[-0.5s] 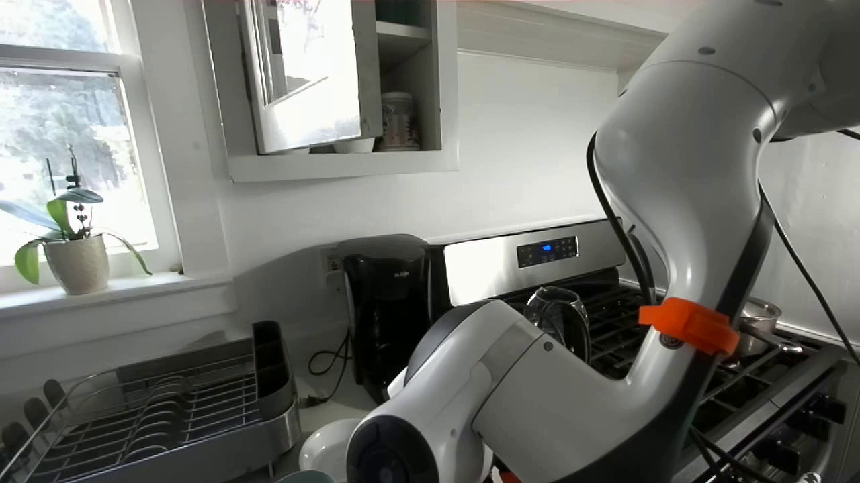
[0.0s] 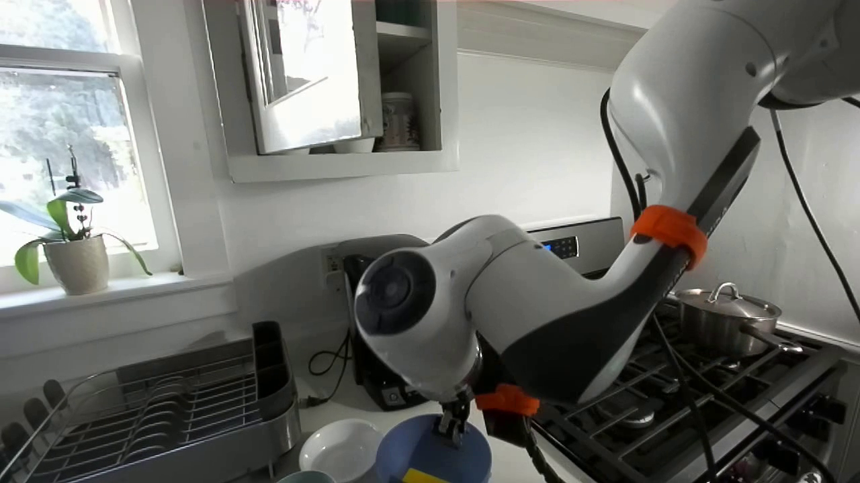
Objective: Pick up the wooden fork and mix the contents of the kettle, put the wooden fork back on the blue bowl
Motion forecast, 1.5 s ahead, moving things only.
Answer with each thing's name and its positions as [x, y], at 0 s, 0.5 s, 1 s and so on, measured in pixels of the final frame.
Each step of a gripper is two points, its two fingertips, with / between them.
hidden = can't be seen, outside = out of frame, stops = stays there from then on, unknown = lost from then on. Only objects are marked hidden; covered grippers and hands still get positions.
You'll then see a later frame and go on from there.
gripper: [475, 367]/[460, 423] [487, 358]/[462, 400] [499, 375]/[465, 402] [545, 296]/[513, 317]

